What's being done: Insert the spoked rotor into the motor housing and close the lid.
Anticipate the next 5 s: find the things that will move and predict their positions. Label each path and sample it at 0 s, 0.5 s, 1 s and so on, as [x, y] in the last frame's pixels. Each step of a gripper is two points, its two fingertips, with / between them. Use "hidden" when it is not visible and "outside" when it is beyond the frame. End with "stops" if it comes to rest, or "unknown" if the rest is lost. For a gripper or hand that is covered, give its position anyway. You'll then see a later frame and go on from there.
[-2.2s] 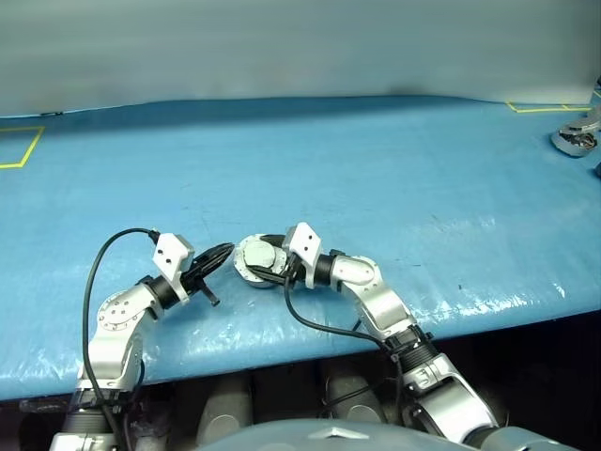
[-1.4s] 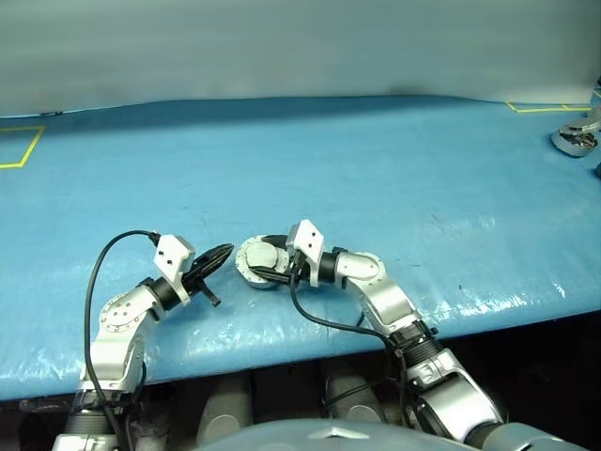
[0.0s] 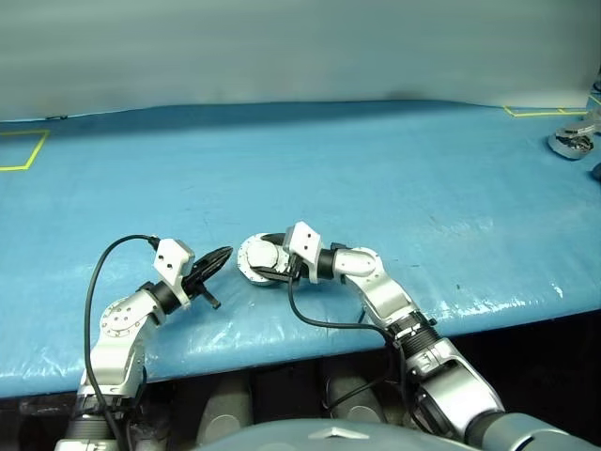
left gripper: [230, 247]/[233, 249] [231, 247]/[233, 250] [231, 247]/[233, 249] [230, 247]/[233, 249] [231, 245]/[233, 247] [239, 244]/[242, 246] [246, 249]/[249, 252] [246, 250]/[249, 253] [247, 251]/[250, 253] [246, 248]/[249, 250] [246, 245]/[248, 248]
right gripper: [250, 268]/[260, 237] [254, 264]/[265, 235] [252, 263]/[264, 236] [251, 265]/[264, 237] [250, 266]/[261, 237] [251, 265]/[263, 237] [252, 268]/[266, 237] [259, 270]/[273, 244] [279, 262]/[286, 263] [278, 257]/[284, 262] [281, 250]/[286, 257]

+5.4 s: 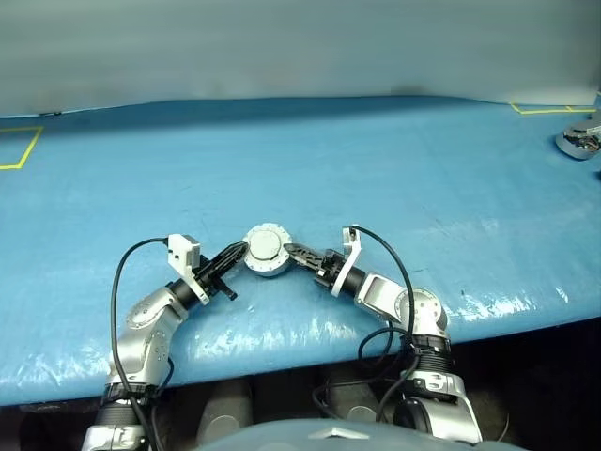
round silver lid: [267, 246] [283, 210] [269, 210] [267, 222] [259, 232] [257, 233] [256, 231] [228, 235] [144, 214] [130, 230] [131, 231]
round silver motor housing: [268, 253] [283, 216] [269, 214] [267, 225] [260, 235] [257, 236] [257, 234] [229, 238] [145, 219] [133, 235] [134, 237]
left gripper: [245, 242]/[248, 245] [245, 237]/[264, 242] [269, 229]/[288, 233] [263, 228]/[267, 215] [267, 231]/[272, 218] [264, 231]/[269, 218] [264, 229]/[269, 216] [235, 231]/[238, 220] [147, 209]/[146, 195] [103, 222]/[107, 203] [86, 206]/[112, 185]
right gripper: [284, 245]/[286, 253] [302, 213]/[304, 223] [289, 213]/[293, 224] [287, 221]/[290, 232] [280, 230]/[285, 240] [276, 229]/[281, 238] [276, 225]/[280, 236] [318, 187]/[320, 201] [293, 227]/[313, 226] [291, 230]/[311, 227] [296, 225]/[319, 218]

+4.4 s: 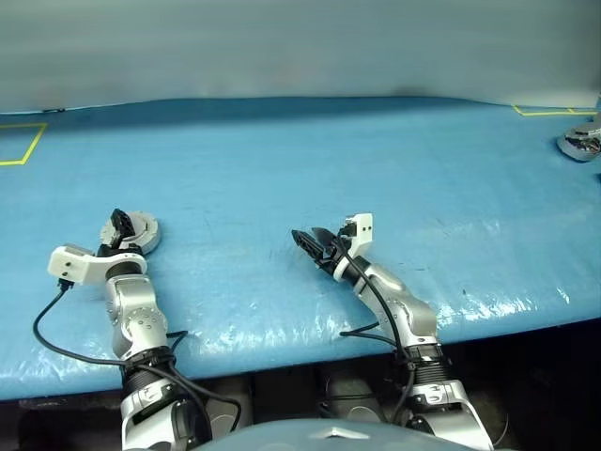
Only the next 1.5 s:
left gripper: [116, 225]/[116, 210] [47, 210]/[69, 178] [211, 199]/[245, 214] [236, 223]/[264, 249]
right gripper: [292, 231]/[312, 228] [288, 226]/[310, 221] [322, 222]/[346, 209] [327, 229]/[350, 212]

